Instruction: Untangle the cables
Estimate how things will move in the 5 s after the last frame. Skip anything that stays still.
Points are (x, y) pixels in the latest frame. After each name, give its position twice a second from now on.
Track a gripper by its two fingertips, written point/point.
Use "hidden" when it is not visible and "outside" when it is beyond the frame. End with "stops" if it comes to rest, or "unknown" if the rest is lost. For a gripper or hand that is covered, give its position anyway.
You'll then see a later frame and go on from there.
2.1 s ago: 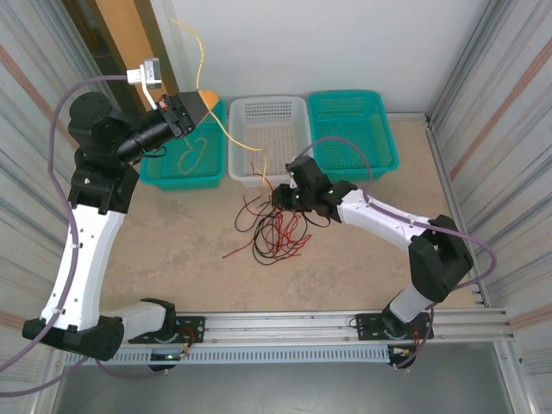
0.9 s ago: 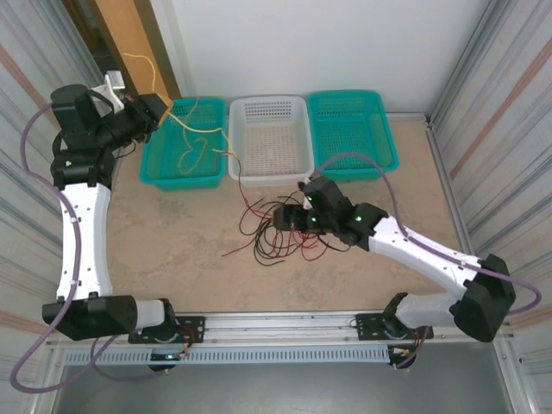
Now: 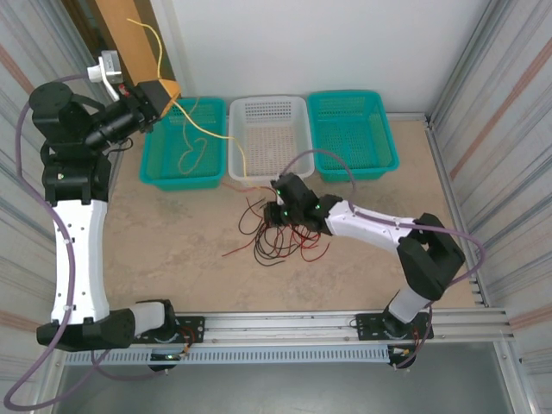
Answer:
yellow cable: (187, 101) (147, 81) (152, 90) (177, 123) (187, 148) stops
red cable: (269, 205) (289, 223) (290, 221) (291, 221) (292, 217) (293, 184) (295, 167) (295, 162) (297, 169) (281, 161) (272, 148)
red cable: (289, 236) (294, 237) (294, 237) (294, 237) (296, 238) (298, 241) stops
short black cable: (273, 230) (280, 229) (280, 229) (280, 229) (280, 229) (283, 233) stops
robot's left gripper: (177, 88)/(177, 87) (140, 80)/(140, 79) (138, 85)/(139, 84) (157, 95)/(160, 92) (167, 131)/(193, 120) (206, 155)/(229, 157) (274, 183)/(286, 198) (292, 185)/(293, 185) (270, 173)/(270, 173) (259, 162)/(260, 162) (256, 155)/(257, 155)
robot's right gripper: (267, 213)/(267, 213) (317, 234)/(317, 234) (304, 232)/(304, 232) (300, 227)/(300, 227) (299, 221)/(299, 221) (294, 186)/(294, 186) (300, 169)/(300, 169) (297, 165)/(298, 165) (304, 171)/(321, 179) (299, 187)/(319, 195) (269, 205)/(276, 208)

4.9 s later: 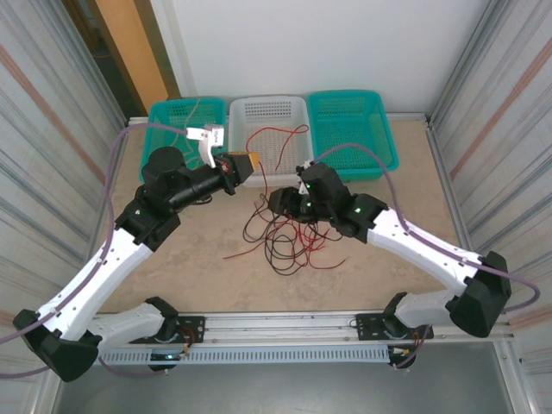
red cable: (274, 152) (262, 133) (261, 133) (251, 87) (262, 87) (271, 120) (274, 142) stops
red cable: (306, 233) (306, 233) (306, 233) (306, 233) (306, 233) (306, 233) (306, 233) (307, 231) (307, 222) (302, 205) (303, 192)
red cable: (299, 244) (299, 244) (299, 244) (299, 244) (299, 244) (299, 244) (299, 244) (299, 244) (299, 241) (301, 236) (303, 233)
red cable: (275, 241) (275, 241) (275, 241) (275, 241) (275, 241) (275, 241) (275, 241) (275, 241) (277, 240) (282, 239) (286, 239)
long black cable: (279, 237) (276, 232) (276, 232) (278, 237) (278, 237) (278, 237) (278, 237) (278, 237) (280, 238) (286, 240) (290, 242)
robot's left gripper: (257, 156)/(258, 157) (246, 142)/(246, 142) (246, 138)/(246, 138) (231, 90)/(232, 90) (240, 88)/(240, 88) (258, 97)/(265, 94) (239, 124)/(254, 121) (231, 201)/(242, 202) (264, 209)/(275, 213) (284, 190)/(293, 199) (301, 193)/(308, 199)
robot's right gripper: (270, 202)/(280, 205) (267, 222)/(287, 226) (262, 201)/(263, 201) (286, 239)/(286, 239) (296, 215)/(316, 221) (329, 224)/(350, 230) (317, 231)/(335, 235) (307, 228)/(311, 229) (307, 212)/(307, 212) (311, 189)/(311, 189) (301, 184)/(301, 184)

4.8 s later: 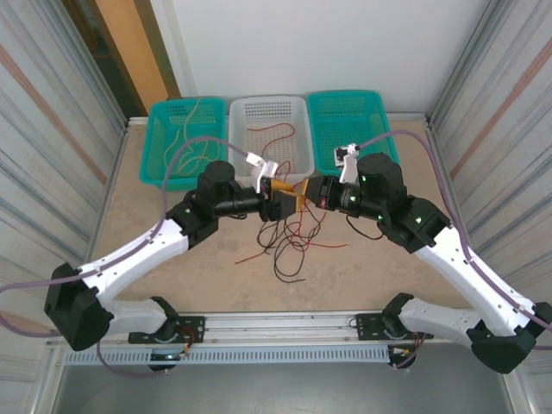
red cable: (298, 194) (310, 188) (322, 183) (325, 174) (316, 160) (317, 140) (314, 140) (300, 170) (296, 175) (290, 180) (284, 185)
red cable: (302, 233) (304, 232) (307, 232) (308, 232) (311, 236) (321, 246) stops
long black cable: (289, 241) (293, 242) (296, 242) (297, 243) (293, 243) (295, 243) (296, 259) (292, 261) stops
robot's left gripper: (294, 191)/(303, 201) (298, 208)/(304, 213) (285, 226)/(295, 231) (297, 194)/(309, 204) (318, 198)/(326, 202) (300, 220)/(300, 220) (258, 145)/(272, 161) (289, 147)/(297, 157) (266, 143)/(273, 155) (282, 156)/(284, 166) (286, 164)/(286, 172)
robot's right gripper: (303, 186)/(303, 186) (312, 180)/(312, 180) (347, 149)/(347, 149) (336, 154)/(336, 154) (331, 135)/(331, 135) (344, 115)/(344, 115) (327, 128)/(327, 128) (310, 154)/(310, 155) (308, 155)/(308, 155) (298, 158)/(299, 159) (296, 160)/(297, 160)

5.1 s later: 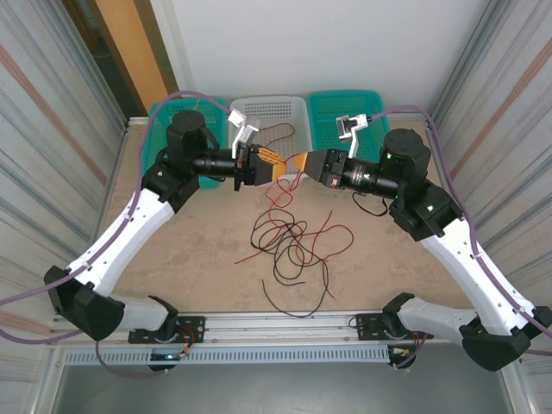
red cable: (283, 186) (290, 181) (283, 166) (278, 161) (278, 152) (279, 137) (274, 139) (269, 141) stops
red cable: (318, 245) (318, 245) (318, 245) (318, 245) (318, 245) (318, 245) (318, 245) (318, 245) (318, 245) (309, 238) (297, 204)
robot's left gripper: (286, 166)/(286, 170) (281, 159)/(281, 159) (277, 149)/(278, 150) (276, 143)/(276, 144) (274, 146)/(274, 147) (269, 88)/(269, 88) (250, 120)/(269, 121) (224, 163)/(239, 167) (240, 201)/(252, 204) (244, 198)/(256, 202) (257, 179)/(270, 186)
robot's right gripper: (296, 160)/(297, 160) (295, 161)/(302, 163) (292, 170)/(306, 172) (283, 164)/(297, 164) (319, 153)/(319, 153) (326, 176)/(346, 179) (339, 211)/(359, 215) (333, 250)/(348, 253) (326, 252)/(339, 258) (334, 248)/(334, 248) (325, 190)/(325, 190)

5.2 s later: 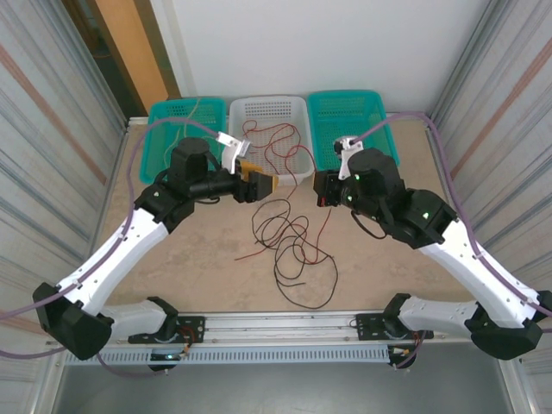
red cable: (293, 185) (290, 160) (277, 136) (269, 124) (264, 113) (254, 93) (265, 97) (283, 136) (283, 138) stops
robot's left gripper: (263, 171)/(277, 181) (280, 155)/(287, 161) (269, 124)/(270, 124) (258, 114)/(259, 114) (257, 108)/(258, 108) (235, 73)/(236, 73) (249, 76)/(258, 73) (241, 126)/(259, 120) (246, 120)/(259, 119) (259, 133)/(278, 132) (266, 147)/(281, 149)
robot's right gripper: (316, 176)/(316, 176) (300, 166)/(300, 166) (304, 160)/(328, 153) (257, 186)/(281, 179) (265, 186)/(266, 186) (296, 219)/(310, 222) (344, 230)/(364, 235) (351, 231)/(373, 238) (340, 229)/(359, 236) (334, 240)/(351, 247) (334, 237)/(350, 244)

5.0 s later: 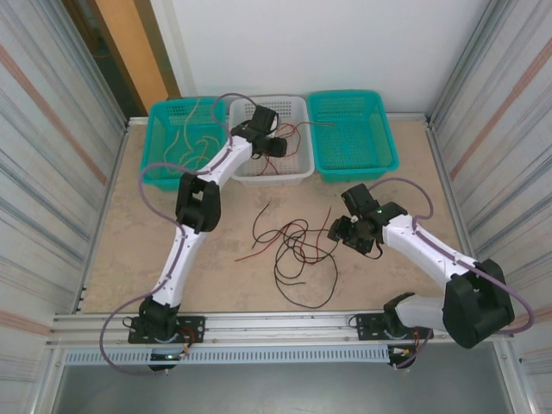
short black cable: (295, 238) (295, 238) (296, 237) (293, 230) (274, 205) (271, 177) (271, 157) (268, 144) (268, 145) (275, 148) (299, 160)
robot's left gripper: (266, 147)/(280, 149) (248, 137)/(248, 137) (251, 127)/(261, 125) (241, 187)/(252, 188) (252, 183)/(267, 188) (257, 173)/(258, 174) (259, 154)/(260, 153) (258, 149)/(259, 149) (256, 148)/(256, 148) (239, 144)/(240, 144) (234, 172)/(241, 173)
robot's right gripper: (334, 237)/(350, 244) (332, 238)/(346, 244) (330, 239)/(341, 243) (325, 229)/(325, 229) (293, 193)/(293, 193) (289, 184)/(299, 182) (288, 193)/(312, 193) (273, 194)/(292, 195) (272, 185)/(282, 186) (307, 184)/(307, 184) (353, 182)/(353, 182)

